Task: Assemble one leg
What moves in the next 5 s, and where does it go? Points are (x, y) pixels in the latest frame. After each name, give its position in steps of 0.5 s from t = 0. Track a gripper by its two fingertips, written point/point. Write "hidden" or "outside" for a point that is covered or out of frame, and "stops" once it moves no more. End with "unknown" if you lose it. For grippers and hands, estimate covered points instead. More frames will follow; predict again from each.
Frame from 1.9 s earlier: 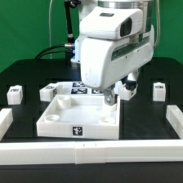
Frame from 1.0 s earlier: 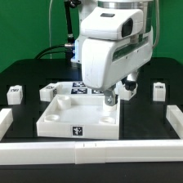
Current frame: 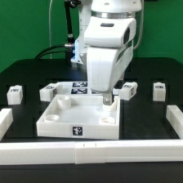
white square tabletop: (81, 116) (81, 116) (81, 116) (81, 116) (80, 118) (80, 121) (84, 122) (96, 124) (115, 125) (127, 126) (132, 126)
gripper: (109, 102)/(116, 89) (92, 100)/(98, 89) (91, 101)/(97, 90) (80, 113)/(84, 101) (82, 111)/(85, 103) (83, 107)/(83, 106) (83, 107)/(83, 106) (98, 112)/(98, 110) (105, 112)/(105, 110) (120, 113)/(120, 112) (127, 113)/(127, 111)

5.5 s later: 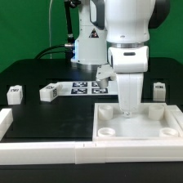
gripper: (127, 115)/(127, 110) (128, 118)/(126, 106) (128, 118)/(126, 106) (135, 93)/(138, 84) (130, 93)/(143, 85) (131, 90)/(156, 86) (145, 86)/(172, 86) (142, 86)/(169, 86) (140, 85)/(166, 86) (144, 84)/(169, 85) (144, 89)/(169, 90)

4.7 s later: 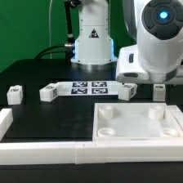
white table leg with tags: (159, 91) (158, 91) (157, 91) (156, 91) (156, 91) (154, 79) (154, 76) (157, 76) (163, 75) (164, 74) (166, 83)
gripper: (144, 85)/(170, 85) (145, 90)/(169, 91) (146, 88)/(170, 88) (150, 92)/(161, 92) (150, 91)/(161, 91) (147, 73)/(159, 73) (149, 78)/(162, 78) (150, 74)/(163, 73) (156, 74)/(170, 72) (157, 71)/(172, 69) (155, 79)/(170, 78)

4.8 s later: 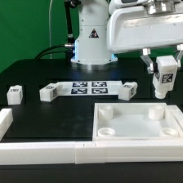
white square tabletop: (137, 126) (137, 126) (137, 126) (137, 126) (135, 125) (133, 125) stops
white table leg with tags: (165, 77) (168, 93) (168, 102) (170, 106) (170, 111) (169, 114) stops
gripper: (157, 72)/(171, 71) (160, 87)/(175, 86) (159, 96)/(174, 94) (163, 100)/(178, 99) (161, 108)/(177, 106) (160, 108)/(176, 107) (150, 111)/outside (150, 101)/outside (150, 105)/outside (149, 106)/outside (150, 109)/outside

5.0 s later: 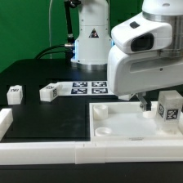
white square tabletop: (133, 125) (133, 125) (135, 125) (137, 124) (138, 124) (138, 124) (138, 124) (138, 124) (139, 125) stops
white table leg with tags: (169, 114) (168, 114) (170, 113) (172, 113) (174, 113) (174, 113) (174, 113) (173, 113) stops
gripper: (150, 109)/outside (159, 108)/(174, 105) (165, 105)/(181, 106) (170, 103)/outside (164, 101)/outside (158, 106)/outside (156, 114)/outside (164, 111)/(178, 108) (164, 109)/(181, 110) (169, 108)/(181, 114) (165, 105)/outside

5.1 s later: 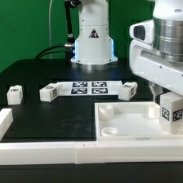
gripper: (163, 106)/outside (157, 110)/outside (156, 115)/outside (165, 113)/(181, 112) (166, 111)/(181, 114) (171, 109)/outside (168, 107)/outside (161, 109)/outside (159, 115)/outside (162, 115)/outside (167, 113)/outside

